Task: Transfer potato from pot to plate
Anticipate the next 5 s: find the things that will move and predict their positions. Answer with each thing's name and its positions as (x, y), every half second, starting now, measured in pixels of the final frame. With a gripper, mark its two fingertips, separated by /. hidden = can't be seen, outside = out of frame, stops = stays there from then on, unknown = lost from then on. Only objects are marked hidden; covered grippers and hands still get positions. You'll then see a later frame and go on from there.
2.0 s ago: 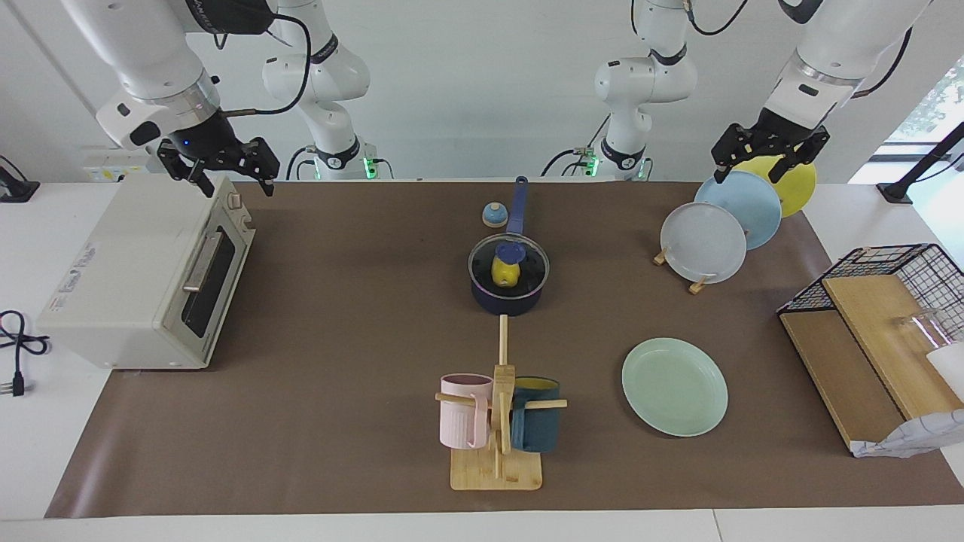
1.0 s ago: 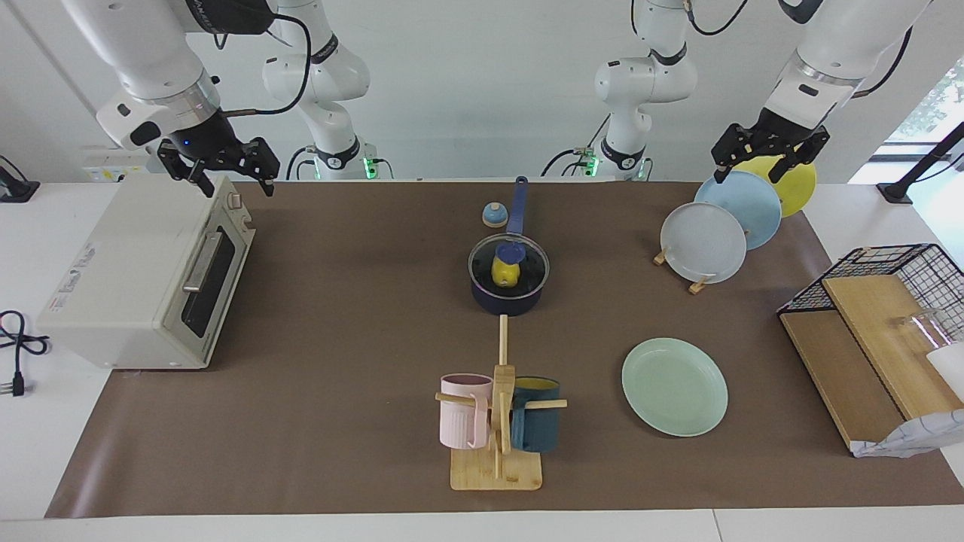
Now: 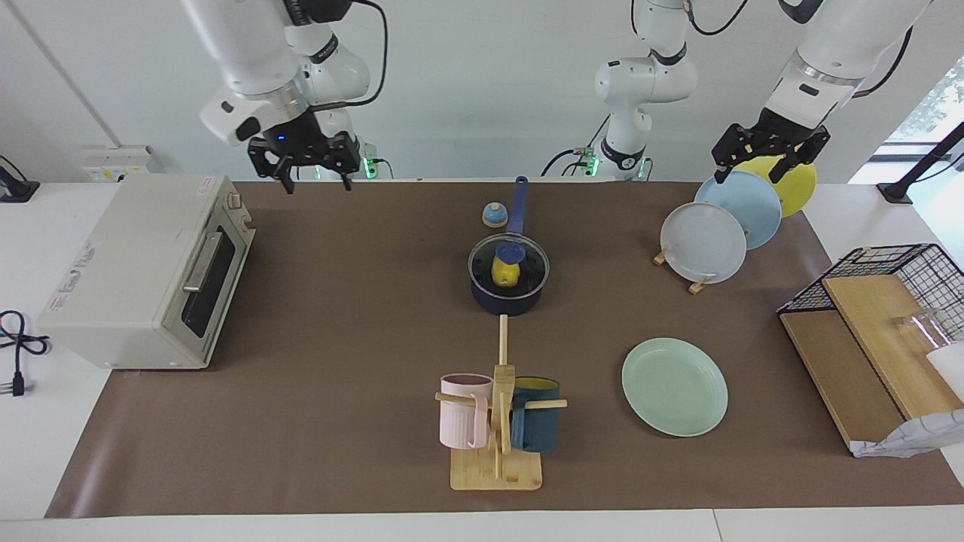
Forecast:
glass lid with blue knob: (508, 265) (508, 265) (508, 265) (508, 265) (508, 265) (508, 265) (508, 265) (508, 264) (508, 262) (492, 270) (429, 290)
robot's left gripper: (722, 180)/(773, 178) (726, 181)/(777, 180) (736, 183)/(787, 181) (735, 184)/(785, 181) (728, 186)/(777, 183) (719, 183)/(769, 181) (720, 184)/(770, 182) (720, 184)/(770, 182) (714, 185)/(764, 183) (696, 185)/(748, 185) (613, 191)/(663, 190)
robot's right gripper: (294, 190)/(347, 187) (409, 189)/(460, 188) (483, 226)/(530, 226) (485, 245)/(529, 244) (485, 248)/(527, 246) (484, 248)/(525, 245) (486, 250)/(527, 246) (493, 259)/(524, 256) (497, 260)/(520, 258) (494, 257)/(518, 256) (424, 283)/(449, 282)

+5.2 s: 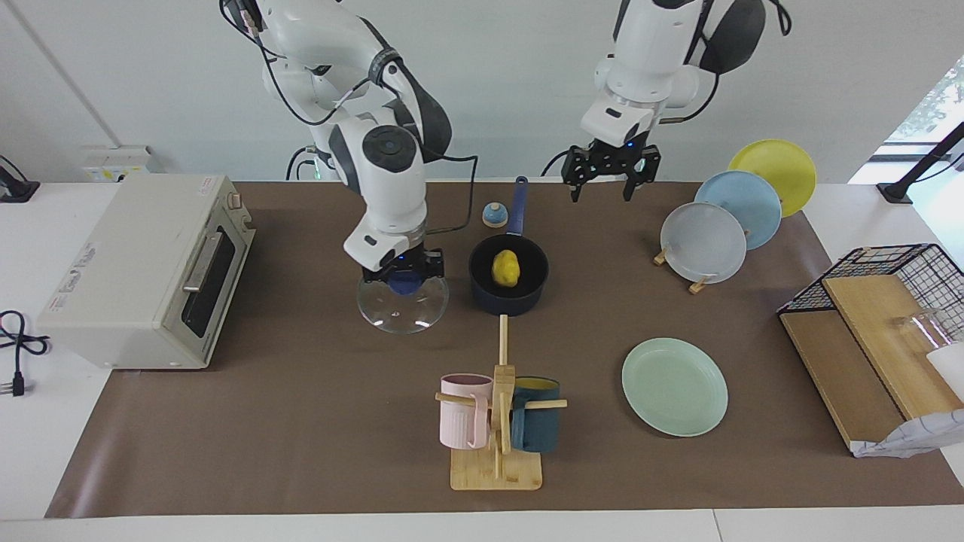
glass lid with blue knob: (402, 298) (325, 310) stops
yellow potato: (506, 268) (506, 268) (506, 268) (506, 268) (507, 269) (509, 271) (514, 267) (538, 249) (633, 297) (681, 367) (679, 381)
robot's left gripper: (577, 200)/(625, 198) (503, 241)/(545, 237) (492, 259)/(532, 253) (488, 270)/(526, 263) (491, 275)/(529, 268) (495, 278)/(523, 272) (497, 277)/(520, 273) (525, 252)/(550, 246) (631, 299)/(658, 295) (675, 372)/(701, 371) (673, 386)/(699, 385)
robot's right gripper: (391, 289)/(417, 287) (313, 301)/(337, 297) (311, 300)/(335, 296) (304, 297)/(343, 291) (279, 276)/(326, 270) (229, 213)/(285, 210) (220, 204)/(276, 203) (219, 188)/(274, 188) (218, 197)/(272, 197) (209, 198)/(263, 198) (202, 198)/(255, 199)

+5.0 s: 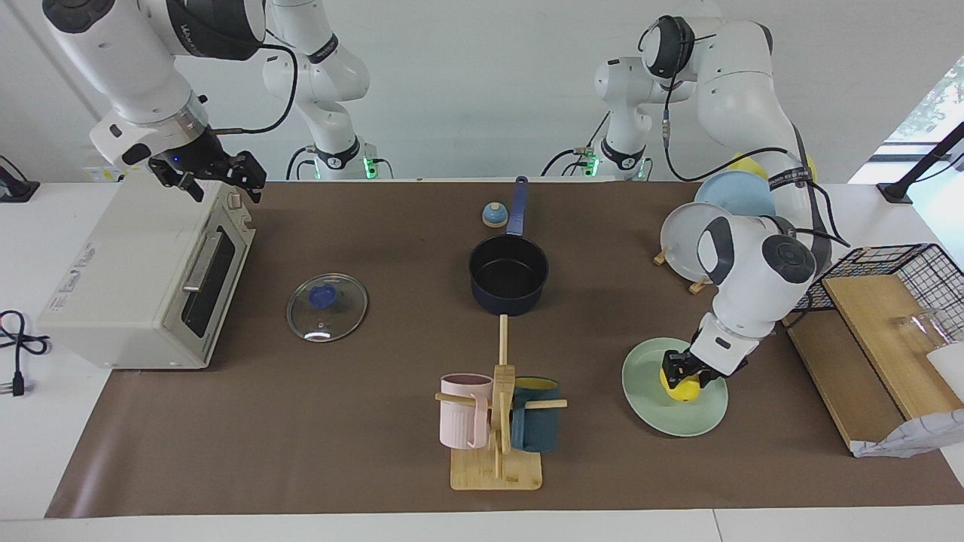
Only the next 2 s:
robot's left gripper: (673, 386)/(700, 385) (668, 384)/(696, 383) (710, 366)/(756, 362) (736, 255)/(786, 251) (715, 219)/(765, 216)

